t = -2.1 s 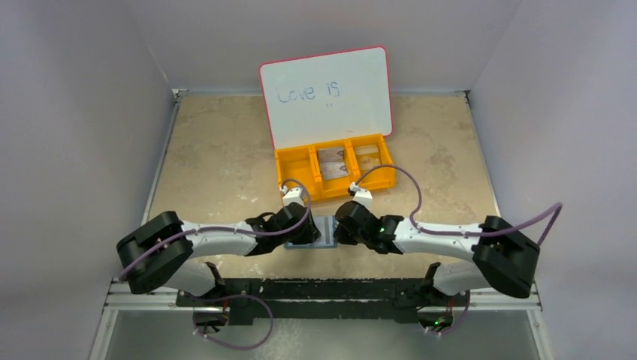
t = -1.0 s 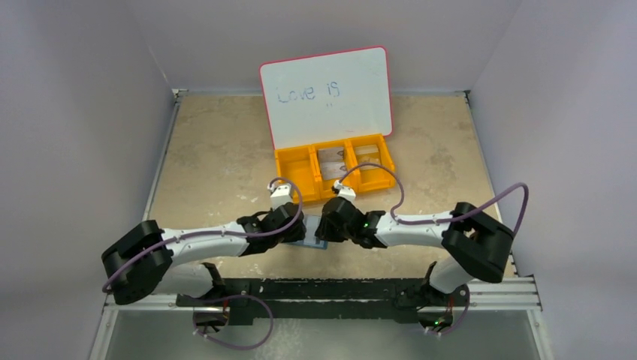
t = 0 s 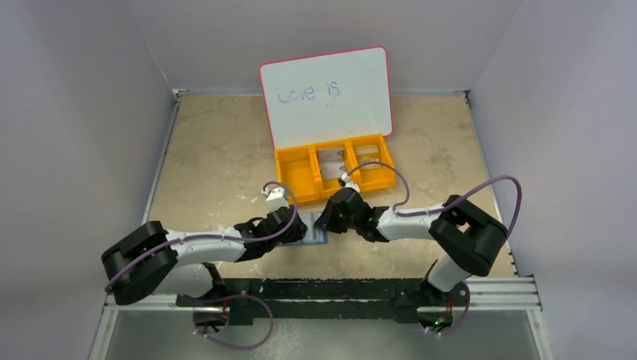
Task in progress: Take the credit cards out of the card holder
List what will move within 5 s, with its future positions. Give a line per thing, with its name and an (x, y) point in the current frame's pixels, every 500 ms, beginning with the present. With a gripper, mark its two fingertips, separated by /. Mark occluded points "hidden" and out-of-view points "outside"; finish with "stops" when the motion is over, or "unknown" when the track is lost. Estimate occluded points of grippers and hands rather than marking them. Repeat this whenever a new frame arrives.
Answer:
silver credit card: (313, 229) (311, 228) (309, 232) (307, 232) (306, 232) (304, 232) (302, 232) (300, 231) (298, 231) stops
left gripper: (303, 236)/(306, 230) (298, 234)/(301, 230) (294, 235)/(297, 231) (292, 235)/(294, 231) (290, 236)/(293, 232) (287, 234)/(290, 230) (283, 234)/(286, 229) stops
right gripper: (318, 228)/(316, 223) (317, 228)/(314, 223) (316, 237)/(313, 233) (311, 233)/(308, 229) (312, 228)/(309, 224) (313, 230)/(310, 226) (312, 231)/(309, 227) (306, 227)/(303, 224) (300, 224)/(297, 221) (298, 223)/(294, 219) (296, 221)/(292, 217)

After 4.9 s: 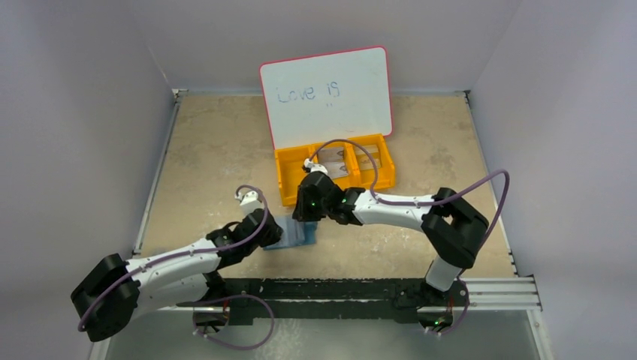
silver credit card: (294, 230) (293, 231) (293, 232) (289, 234) (285, 236) stops
left gripper: (280, 237)/(283, 232) (276, 238)/(279, 233) (270, 239)/(273, 234) (268, 239)/(271, 234) (266, 239)/(269, 234) (263, 239)/(266, 233) (250, 238)/(254, 232) (252, 238)/(256, 232) stops
right gripper: (297, 221)/(293, 217) (290, 223)/(287, 219) (285, 228)/(281, 224) (285, 231)/(279, 226) (285, 234)/(278, 229) (287, 235)/(275, 230) (282, 243)/(270, 231) (284, 243)/(273, 230) stops

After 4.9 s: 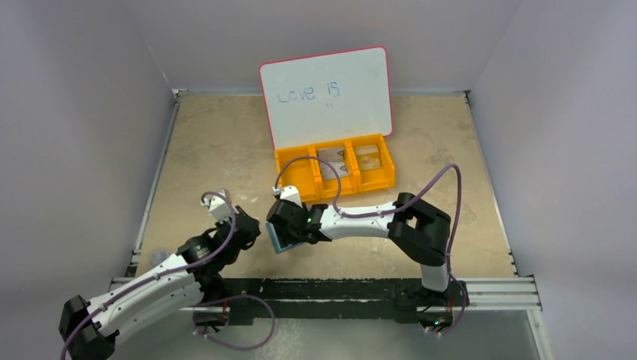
left gripper: (256, 237)/(260, 231) (256, 237)/(260, 231) (264, 235)/(268, 230) (275, 233)/(279, 227) (273, 233)/(277, 228) (264, 236)/(268, 231) (263, 236)/(267, 231) (267, 234)/(272, 229) (275, 234)/(279, 229) (283, 235)/(287, 230) (286, 234)/(289, 228)
right gripper: (284, 244)/(275, 232) (287, 242)/(278, 228) (296, 234)/(288, 217) (313, 221)/(309, 208) (302, 223)/(295, 213) (287, 238)/(278, 228) (288, 242)/(280, 231) (289, 244)/(282, 233) (298, 237)/(292, 228) (307, 230)/(302, 222) (307, 220)/(299, 212)

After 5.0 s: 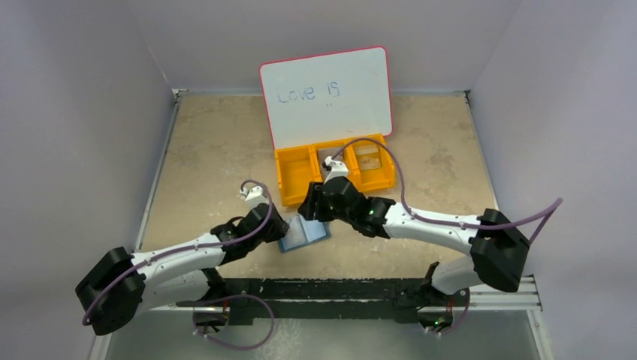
silver credit card: (294, 233) (295, 232) (297, 231) (300, 229) (303, 227) (308, 224) (316, 219) (317, 212) (319, 216) (317, 218) (317, 222)
left gripper: (286, 234)/(289, 228) (285, 234)/(289, 228) (285, 234)/(289, 228) (285, 234)/(289, 228) (285, 234)/(289, 228) (286, 231)/(290, 224) (291, 224)/(297, 213) (298, 219)/(309, 203) (306, 221)/(320, 209) (306, 225)/(319, 216) (303, 225)/(314, 220)
right gripper: (307, 220)/(299, 211) (305, 226)/(297, 220) (303, 232)/(296, 229) (307, 231)/(302, 228) (312, 229)/(308, 226) (317, 227)/(315, 224) (323, 222)/(321, 219) (323, 215)/(321, 212) (325, 216)/(323, 213) (324, 220)/(322, 217) (323, 225)/(322, 220)

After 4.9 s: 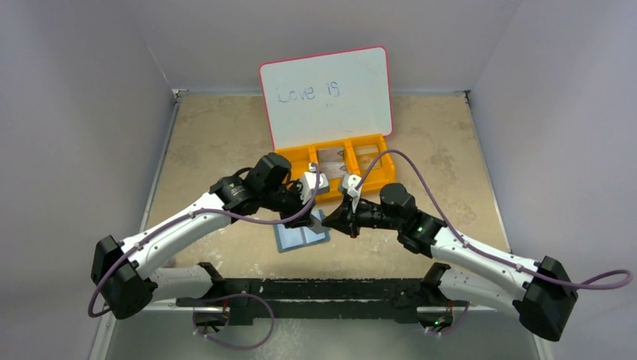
silver credit card: (317, 222) (317, 221) (318, 222) (317, 217) (318, 201) (329, 157) (332, 157) (333, 159) stops
left gripper: (304, 225)/(315, 220) (303, 225)/(313, 221) (307, 229)/(316, 224) (308, 228)/(318, 222) (295, 223)/(309, 209) (276, 211)/(284, 190) (274, 213)/(283, 190) (274, 212)/(283, 190) (275, 212)/(284, 190) (275, 211)/(284, 189) (273, 213)/(279, 193)
right gripper: (323, 225)/(321, 222) (322, 230)/(327, 212) (319, 219)/(323, 204) (319, 218)/(320, 210) (323, 203)/(322, 200) (338, 156)/(334, 152) (336, 155)/(333, 151) (336, 154)/(331, 150) (335, 153)/(330, 149) (335, 145)/(326, 138) (347, 152)/(334, 141)

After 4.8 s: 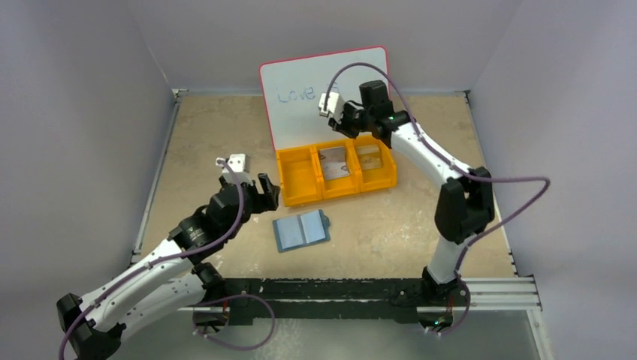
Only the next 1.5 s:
left gripper: (274, 209)/(280, 187) (272, 220)/(276, 205) (276, 229)/(280, 218) (258, 205)/(266, 185)
right gripper: (341, 133)/(329, 123) (358, 189)/(342, 176) (368, 212)/(352, 197) (394, 187)/(388, 166)

